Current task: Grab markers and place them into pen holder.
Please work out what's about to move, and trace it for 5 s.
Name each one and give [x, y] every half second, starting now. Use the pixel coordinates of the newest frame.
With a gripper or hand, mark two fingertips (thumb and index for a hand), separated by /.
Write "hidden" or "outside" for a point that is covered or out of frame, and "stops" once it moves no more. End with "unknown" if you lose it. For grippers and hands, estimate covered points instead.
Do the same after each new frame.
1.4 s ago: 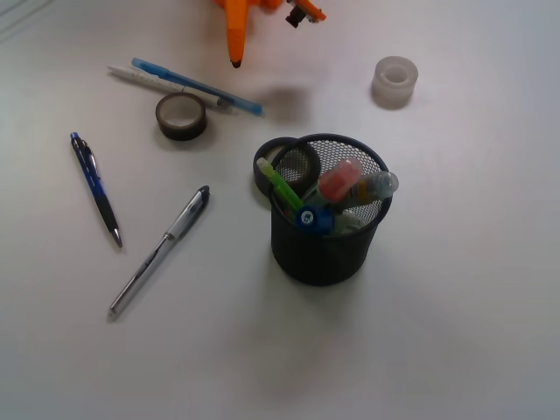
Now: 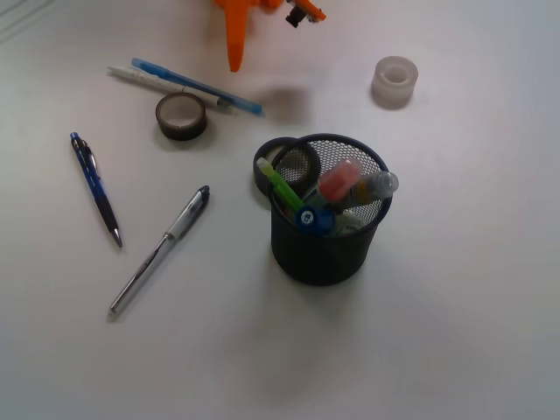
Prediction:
black mesh pen holder: [327, 210] [327, 210] [327, 210] [327, 210] [327, 210] [327, 210] [382, 214] [379, 169] [373, 210] [365, 210] [364, 207]
red marker: [323, 196] [323, 196] [323, 196] [323, 196] [323, 196] [323, 196] [352, 206] [321, 176] [300, 229] [226, 290] [142, 163]
black marker: [352, 196] [352, 196] [352, 196] [352, 196] [352, 196] [352, 196] [373, 178] [330, 164] [329, 157] [346, 168] [350, 176]
blue marker: [327, 222] [327, 222] [327, 222] [327, 222] [327, 222] [327, 222] [353, 198] [257, 119] [297, 65] [311, 55] [311, 54]
green mechanical pencil: [299, 207] [299, 207] [299, 207] [299, 207] [299, 207] [299, 207] [361, 222] [307, 188] [250, 203] [232, 217] [227, 219]
silver pen: [160, 249] [160, 249] [160, 249] [160, 249] [160, 249] [160, 249] [160, 249] [160, 249] hidden [322, 181] [343, 201]
light blue pen: [197, 86] [197, 86] [197, 86] [197, 86] [197, 86] [197, 86] [197, 86] [203, 63] [205, 43] stops
white pen: [169, 86] [169, 86] [169, 86] [169, 86] [169, 86] [169, 86] [169, 86] [162, 89] [158, 82] hidden [159, 81]
orange gripper: [235, 70]/[236, 66] [235, 70]/[236, 66] [235, 70]/[236, 66] outside outside [214, 66]/[235, 54] [213, 68]/[235, 55] [201, 67]/[225, 54] [188, 64]/[215, 54] [174, 67]/[206, 55] [175, 75]/[205, 64]
hand on the left: outside outside outside outside outside outside [170, 228]/[246, 205] [141, 168]/[195, 163] [171, 86]/[207, 108] [274, 148]/[297, 170] [146, 150]/[160, 162]
hand on the right: outside outside outside outside outside outside [389, 134]/[361, 145] [364, 90]/[364, 125] [413, 162]/[405, 173] [425, 175]/[406, 182] [393, 151]/[345, 159]

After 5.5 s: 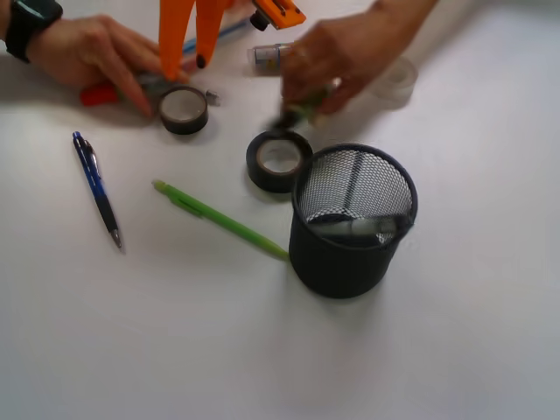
red marker: [144, 81] [149, 114] [151, 107] [153, 102] [153, 102] [153, 103] [150, 109] [152, 107] [181, 83] [282, 53] [394, 54]
black marker: [308, 103] [327, 152] [335, 138] [340, 126] stops
blue marker: [311, 54] [306, 87] [294, 83] [283, 81] stops
light blue pen: [210, 39] [222, 47] stops
small brown tape roll: [183, 110] [207, 185] stops
orange gripper: [170, 79]/[201, 66] [168, 77]/[206, 67] [172, 77]/[209, 61] [162, 88]/[198, 62] [126, 123]/[152, 84] [152, 125]/[172, 89] [152, 130]/[169, 94] [156, 128]/[170, 96] [180, 102]/[196, 77] [266, 73]/[297, 55] [368, 79]/[413, 67]
hand on the right: [322, 114]/[292, 118] [349, 84]/[320, 94] outside outside outside outside outside outside outside outside outside

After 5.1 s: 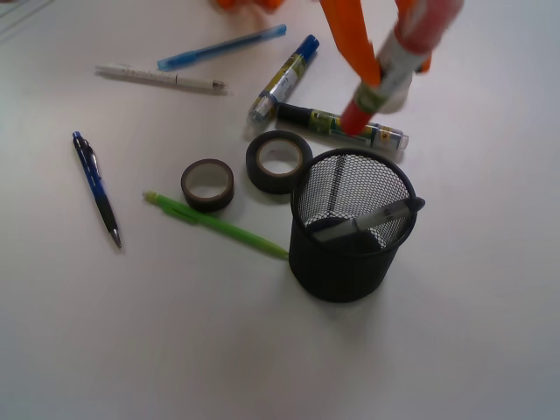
red marker: [401, 58] [375, 150] [341, 233] [338, 228] stops
black marker: [342, 127] [342, 127] [342, 127] [342, 127] [342, 127] [342, 127] [346, 116] [370, 79] [416, 36] [447, 22] [406, 77]
silver pen: [365, 221] [365, 221] [367, 238] [364, 225] stops
orange gripper: [374, 85]/[422, 71] [354, 172]/[396, 160] [281, 169]/[375, 170] [285, 63]/[350, 66] [355, 103]/[391, 71] [328, 134]/[363, 96] [340, 146]/[361, 113] [374, 124]/[385, 101] [434, 91]/[446, 81] [482, 81]/[501, 75] [423, 140]/[450, 134]

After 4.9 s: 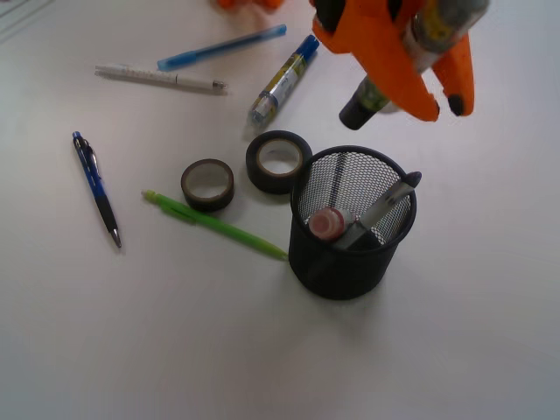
black marker: [413, 56] [377, 163] [360, 211] [353, 230] [353, 230] [353, 230] [353, 230] [353, 230] [353, 230] [353, 230] [350, 226]
blue marker: [283, 81] [283, 81] [283, 81] [283, 81] [283, 81] [283, 81] [287, 81] [303, 72] [337, 49] [370, 26] [361, 95]
silver pen: [364, 225] [364, 225] [366, 235] [367, 240] [367, 240] [367, 240] [367, 240] [367, 240] [367, 240] [367, 240] [367, 232]
black tape roll: [279, 162] [279, 162] [279, 162] [279, 162] [279, 162] [279, 162] [279, 162] [279, 164] [279, 170] [279, 176] [279, 176]
orange gripper: [433, 120]/[460, 115] [385, 219]/[410, 213] [336, 175]/[421, 175] [244, 109]/[347, 114] [216, 68]/[298, 82] [232, 80]/[300, 96] [253, 98]/[300, 105] [287, 89]/[317, 87] [321, 52]/[362, 44] [356, 16]/[406, 2] [343, 97]/[388, 82]

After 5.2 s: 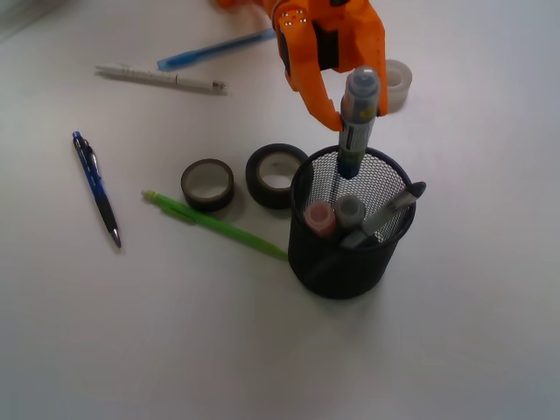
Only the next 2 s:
black marker: [348, 224] [332, 207] [324, 216] stops
blue marker: [357, 123] [347, 234] [354, 230] stops
silver pen: [367, 229] [370, 241] [381, 218] stops
orange gripper: [338, 129]/[381, 115] [275, 152]/[393, 137] [239, 60]/[336, 82] [268, 59]/[288, 75] [285, 59]/[260, 70]

